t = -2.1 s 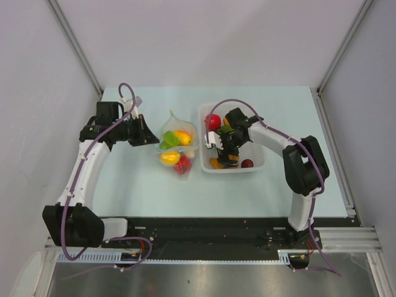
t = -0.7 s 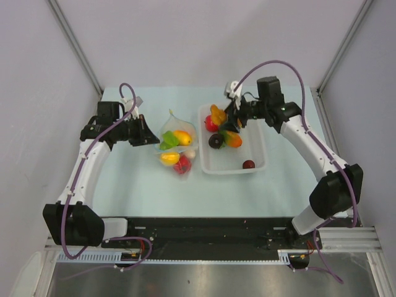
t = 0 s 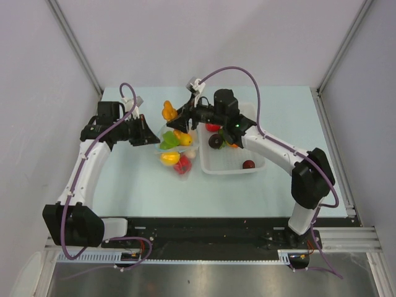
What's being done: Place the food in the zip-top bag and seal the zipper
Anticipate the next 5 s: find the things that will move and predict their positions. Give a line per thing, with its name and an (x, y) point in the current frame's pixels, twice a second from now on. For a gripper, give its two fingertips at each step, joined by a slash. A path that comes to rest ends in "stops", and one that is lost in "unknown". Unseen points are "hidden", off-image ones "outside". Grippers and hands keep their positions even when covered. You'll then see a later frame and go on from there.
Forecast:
clear zip-top bag with blue zipper: (177, 146) (177, 146) (177, 148) (178, 148) (159, 158) (178, 168) (180, 167) stops
lumpy orange-brown food piece: (173, 118) (179, 131) (182, 134) (179, 132) (162, 145) (170, 162) (172, 163) (175, 159) (176, 159) (178, 160) (179, 160)
red bell pepper: (182, 165) (182, 165) (180, 167) (180, 168) (146, 175) (171, 186) (173, 188) stops
white radish with green leaves: (189, 153) (189, 154) (188, 156) (189, 157) (166, 170) (187, 179) (189, 180) stops
left gripper: (159, 142)/(159, 140) (159, 142)/(159, 140) (159, 141)/(159, 140) (158, 139)/(158, 138) (164, 137)/(165, 136) (166, 148)/(167, 147) (168, 151)/(170, 150) stops
right gripper: (168, 125)/(174, 116) (168, 139)/(183, 145) (194, 130)/(206, 136) (194, 138)/(196, 140) (166, 150)/(168, 152) (169, 158)/(172, 159) (184, 154)/(190, 147) (207, 147)/(208, 128) (201, 142)/(203, 132) (200, 141)/(203, 134) (201, 139)/(203, 136)

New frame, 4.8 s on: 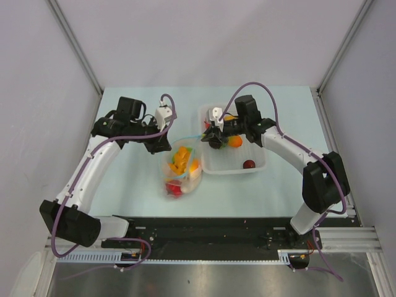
clear zip-top bag with blue zipper: (182, 166) (182, 166) (181, 167) (181, 167) (180, 166) (180, 165) (180, 159) (176, 156) (170, 159) (165, 166) (165, 160)
lumpy orange-brown food piece: (179, 160) (179, 159) (178, 159) (178, 158) (177, 158) (175, 158) (173, 155) (169, 153) (165, 155) (160, 159) (158, 148)
red bell pepper: (174, 188) (174, 187) (174, 188) (173, 188) (172, 186) (172, 183) (172, 176) (167, 174) (160, 179) (155, 187) (155, 179)
white radish with green leaves: (191, 181) (191, 181) (190, 181) (190, 181) (190, 180) (189, 179) (188, 173) (184, 171) (177, 177) (169, 183) (166, 171)
left gripper: (170, 150)/(171, 149) (171, 149)/(172, 148) (185, 143)/(188, 140) (197, 138)/(201, 135) (196, 139)/(199, 137) (185, 145)/(187, 143) (161, 155)/(163, 154) (144, 154)/(146, 153) (134, 151)/(136, 149) (133, 151)/(135, 148) (143, 146)/(147, 132)
right gripper: (201, 140)/(203, 135) (202, 139)/(203, 137) (201, 139)/(202, 137) (200, 139)/(201, 137) (200, 139)/(202, 137) (201, 137)/(203, 136) (204, 132)/(204, 130) (201, 131)/(202, 129) (195, 136)/(196, 134) (187, 143)/(188, 141) (182, 134)/(190, 135)

